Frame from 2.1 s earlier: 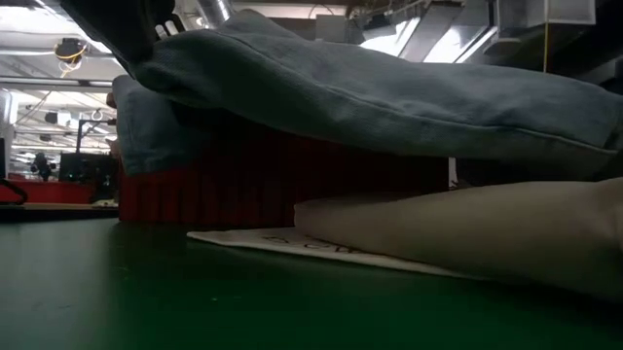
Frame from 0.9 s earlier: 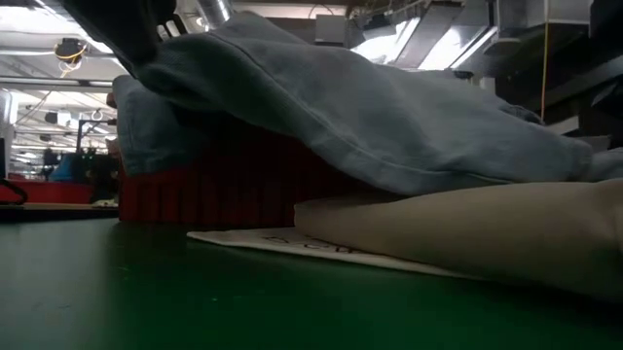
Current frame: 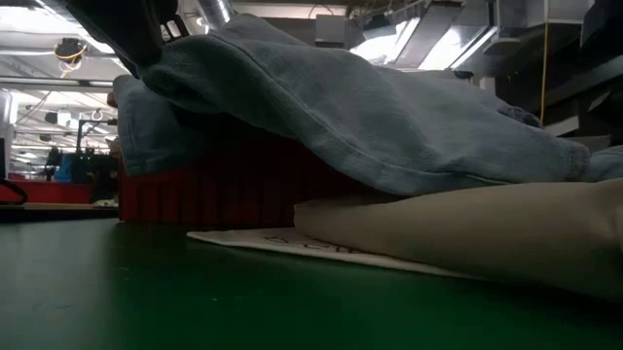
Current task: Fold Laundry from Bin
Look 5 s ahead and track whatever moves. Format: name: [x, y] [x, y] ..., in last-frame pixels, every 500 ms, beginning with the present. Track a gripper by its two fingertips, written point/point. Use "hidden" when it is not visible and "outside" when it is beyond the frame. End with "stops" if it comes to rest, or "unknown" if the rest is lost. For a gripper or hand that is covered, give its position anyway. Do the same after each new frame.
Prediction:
light blue jeans: [355, 114] [355, 91] [359, 64] [355, 61] [348, 66] [340, 77] [333, 105] [326, 151] stops
left gripper: [139, 81]/[151, 72] [158, 53]/[169, 46] outside outside [95, 56]/[107, 46] [82, 94]/[94, 84] [64, 102]/[90, 90] [66, 108]/[132, 92] [106, 63]/[166, 49] [115, 37]/[174, 32] [177, 70]/[200, 64]
right gripper: outside [596, 29]/[605, 35] outside outside outside outside outside outside outside outside [516, 27]/[526, 31]

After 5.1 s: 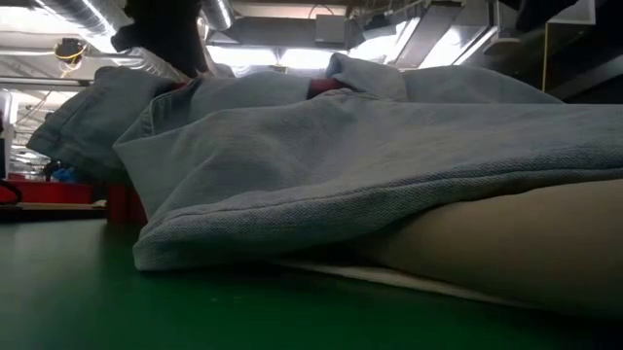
light blue jeans: [326, 151] [325, 151] [324, 151] [330, 151] [337, 155] [337, 156] [332, 148] [321, 137] [307, 131] [284, 131] [301, 152]
red plastic bin: [284, 152] [284, 152] [284, 152] [290, 152] [302, 156] [305, 157] stops
folded khaki pants: [472, 242] [472, 242] [472, 242] [480, 242] [487, 239] stops
white cloth with lettering: [343, 262] [343, 262] [343, 262] [351, 258] [365, 251] [366, 248] [366, 247] [370, 246] stops
left gripper: [193, 79]/[206, 72] [187, 85]/[200, 80] [180, 92]/[193, 88] [188, 104]/[200, 100] [214, 115]/[226, 111] [221, 109]/[232, 105] [226, 66]/[236, 59] outside outside outside [99, 60]/[139, 47]
right gripper: [516, 27]/[526, 31] [518, 25]/[527, 29] [519, 24]/[529, 28] [498, 44]/[510, 48] [459, 90]/[469, 93] [441, 102]/[449, 105] [426, 114]/[434, 116] [419, 127]/[427, 129] [416, 132]/[425, 134] stops

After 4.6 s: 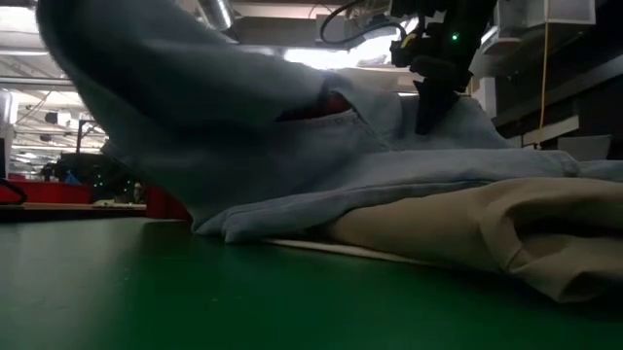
light blue jeans: [277, 132] [307, 157] [307, 157] [307, 157] [307, 157] [307, 157] [307, 157] [307, 157] [307, 158] [308, 159] [297, 150]
left gripper: outside [99, 60]/[139, 47] [144, 90]/[166, 89] [160, 107]/[179, 105] [175, 123]/[191, 121] [190, 127]/[205, 122] [188, 127]/[203, 122] [184, 132]/[204, 126] [190, 136]/[209, 131] [202, 142]/[216, 136] [197, 91]/[210, 85]

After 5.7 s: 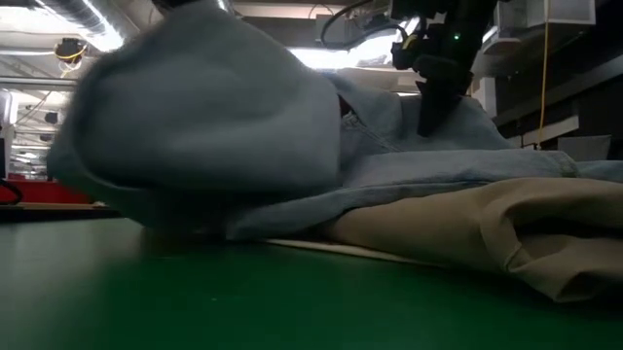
light blue jeans: [282, 136] [255, 131] [243, 131] [243, 131] [243, 131] [243, 131] [243, 131] [254, 129] [281, 123] [301, 115] [299, 111]
right gripper: [418, 134]/[427, 136] [435, 111]/[444, 113] [454, 81]/[461, 84] [514, 112]/[527, 114] [574, 143]/[592, 144] [602, 160]/[620, 160] [606, 165]/[620, 165] [609, 167]/[619, 167] outside outside outside

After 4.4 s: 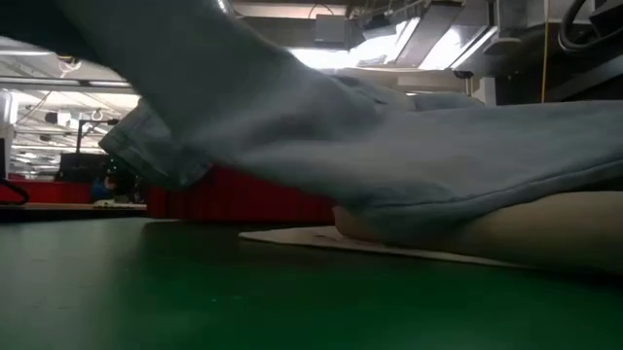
light blue jeans: [302, 119] [297, 102] [307, 146] [297, 170] [297, 173] [297, 175] [293, 172] [289, 169] stops
right gripper: outside outside outside outside outside [553, 132]/[586, 134] [495, 143]/[526, 144] [437, 153]/[467, 154] [425, 149]/[455, 151] [445, 135]/[475, 139] [429, 170]/[456, 177]

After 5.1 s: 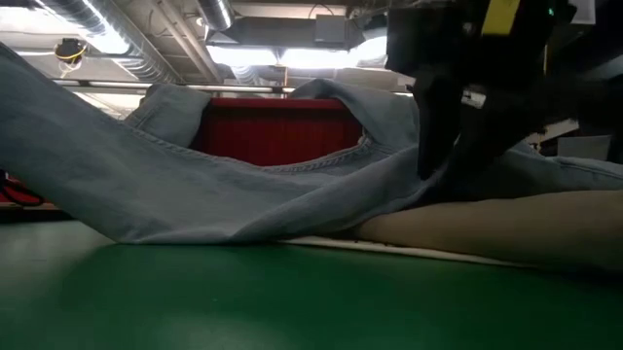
light blue jeans: [287, 170] [302, 158] [317, 145] [333, 121] [328, 158] [338, 190] [341, 194] stops
right gripper: [424, 179]/[450, 187] [435, 141]/[454, 148] [445, 104]/[458, 109] [498, 30]/[509, 34] [561, 60]/[575, 62] [573, 80]/[587, 81] [568, 79]/[599, 63] outside outside outside outside

